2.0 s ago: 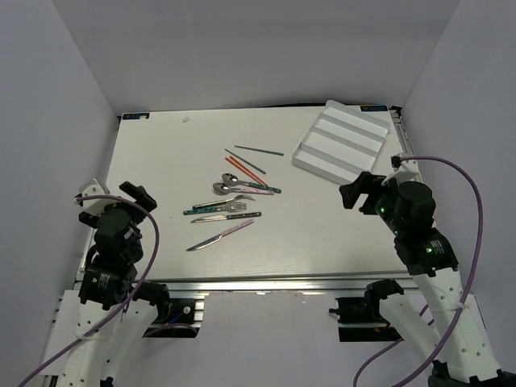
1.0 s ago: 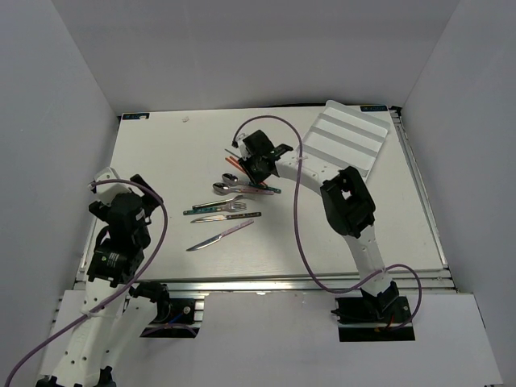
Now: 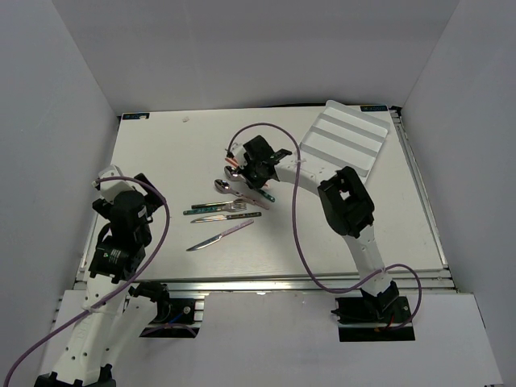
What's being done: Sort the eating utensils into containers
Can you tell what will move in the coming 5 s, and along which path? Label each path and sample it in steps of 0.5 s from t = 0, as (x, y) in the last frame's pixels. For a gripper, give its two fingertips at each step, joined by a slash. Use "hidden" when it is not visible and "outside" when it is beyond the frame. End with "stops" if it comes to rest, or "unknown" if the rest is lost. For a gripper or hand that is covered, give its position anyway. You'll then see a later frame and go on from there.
green-handled spoon: (248, 183) (280, 147) (325, 158) (327, 162) (327, 164) hidden (327, 164) (327, 164) (327, 164) (327, 164) hidden
pink-handled spoon: (239, 193) (239, 193) (239, 193) (239, 193) (239, 193) (239, 193) (239, 193) (239, 193) (239, 193) (252, 186) (286, 164)
robot's right gripper: (251, 185)/(251, 185) (284, 150)/(285, 149) (330, 153)/(331, 152) (332, 158)/(334, 155) (324, 159)/(338, 140) (262, 140)/(279, 127) (237, 195)/(243, 189) (230, 185)/(236, 178) (237, 195)/(240, 191) (251, 190)/(252, 189) (294, 153)/(295, 152)

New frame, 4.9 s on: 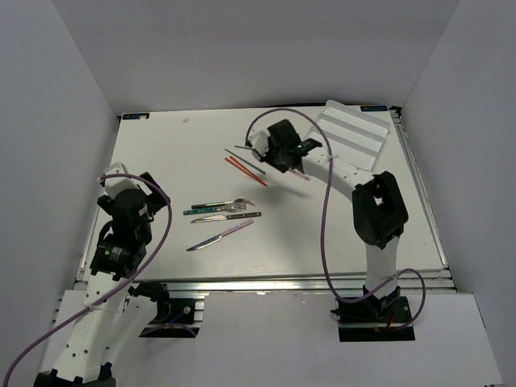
pink-handled spoon: (281, 164) (315, 162) (326, 163) stops
pink-handled knife: (220, 235) (220, 235) (220, 235) (220, 235) (220, 235) (220, 235) (219, 238) (224, 240) (292, 156) (327, 143) (337, 149)
robot's right gripper: (278, 163)/(279, 162) (329, 163)/(330, 162) (322, 162)/(333, 143) (291, 145)/(308, 126) (228, 213)/(232, 199) (231, 232)/(230, 220) (229, 238)/(228, 233) (233, 239)/(233, 239) (304, 146)/(305, 146) (340, 146)/(340, 146) (339, 156)/(351, 140)

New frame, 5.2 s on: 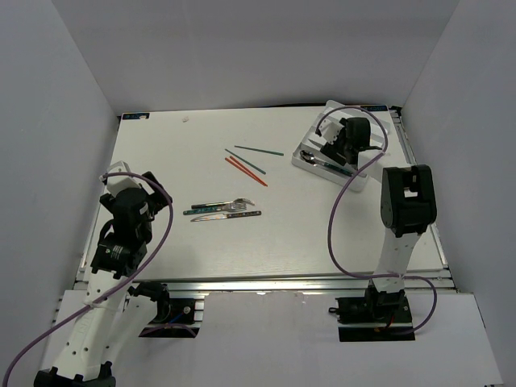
black-handled knife: (227, 216) (227, 216) (227, 216) (227, 216) (232, 222) (264, 210) (333, 143) (343, 144) (343, 150) stops
robot's right gripper: (339, 153)/(352, 134) (271, 149)/(283, 129) (239, 219)/(241, 205) (237, 223)/(238, 210) (236, 219)/(236, 219) (261, 207)/(261, 206) (341, 140)/(342, 139) (350, 143)/(351, 142) (346, 149)/(353, 143) (290, 137)/(308, 119) (221, 203)/(228, 188)

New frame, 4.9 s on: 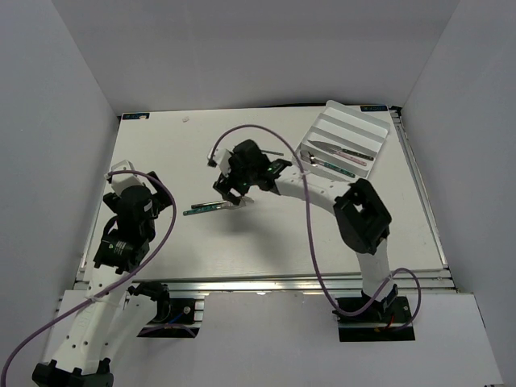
black-handled fork: (223, 202) (223, 202) (223, 202) (223, 202) (224, 201) (231, 199) (271, 166) hidden (350, 128) (346, 132) (346, 132)
green-handled fork: (216, 207) (216, 207) (216, 207) (216, 209) (217, 219) stops
robot's left gripper: (134, 200)/(161, 187) (134, 200)/(161, 187) (134, 200)/(162, 187) (134, 200)/(162, 187) (134, 200)/(162, 187) (134, 200)/(161, 187) (133, 199)/(160, 186) (136, 199)/(163, 187) (137, 200)/(165, 188) (137, 200)/(164, 188) (124, 204)/(151, 188)
robot's right gripper: (224, 197)/(233, 178) (215, 202)/(220, 189) (212, 202)/(215, 191) (212, 202)/(214, 193) (224, 205)/(225, 199) (229, 199)/(229, 199) (321, 134)/(321, 134) (349, 132)/(349, 132) (349, 130)/(352, 126) (342, 124)/(359, 107) (221, 177)/(227, 156)

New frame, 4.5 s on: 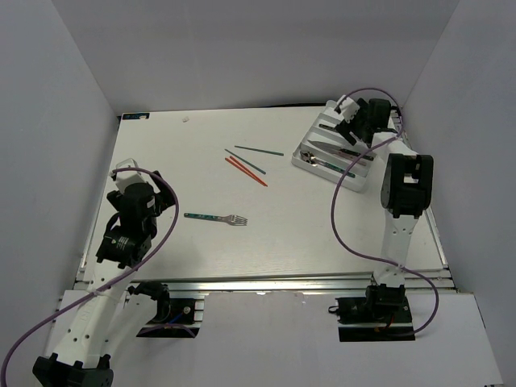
green-handled fork: (217, 219) (217, 219) (217, 219) (217, 219) (231, 214) hidden hidden (347, 134) stops
robot's left gripper: (137, 200)/(165, 188) (129, 202)/(156, 188) (116, 207)/(142, 189) (120, 206)/(146, 189) (121, 205)/(148, 188) (126, 203)/(153, 188) (131, 202)/(158, 188) stops
robot's right gripper: (346, 132)/(361, 115) (233, 151)/(241, 129) (218, 231)/(221, 211) (209, 224)/(210, 209) (227, 213)/(227, 213) (332, 112)/(333, 111) (339, 120)/(340, 119) (339, 132)/(349, 113) (298, 107)/(315, 91) (251, 135)/(260, 124) (275, 148)/(282, 139)

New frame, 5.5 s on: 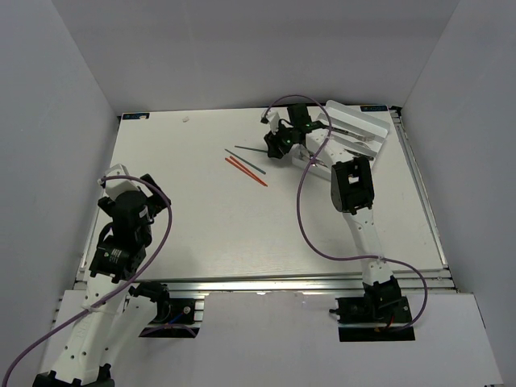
green chopstick: (259, 150) (260, 149) (259, 154) (268, 116) (347, 114) (355, 118) (358, 122) hidden (358, 122) stops
robot's right gripper: (269, 155)/(274, 147) (270, 153)/(270, 153) (270, 157)/(270, 157) (283, 119)/(283, 119) (354, 116)/(354, 116) (371, 117)/(371, 117) (365, 128)/(372, 120) (332, 102)/(348, 89) (224, 163)/(234, 148) (256, 162)/(263, 156) (258, 169)/(263, 163)

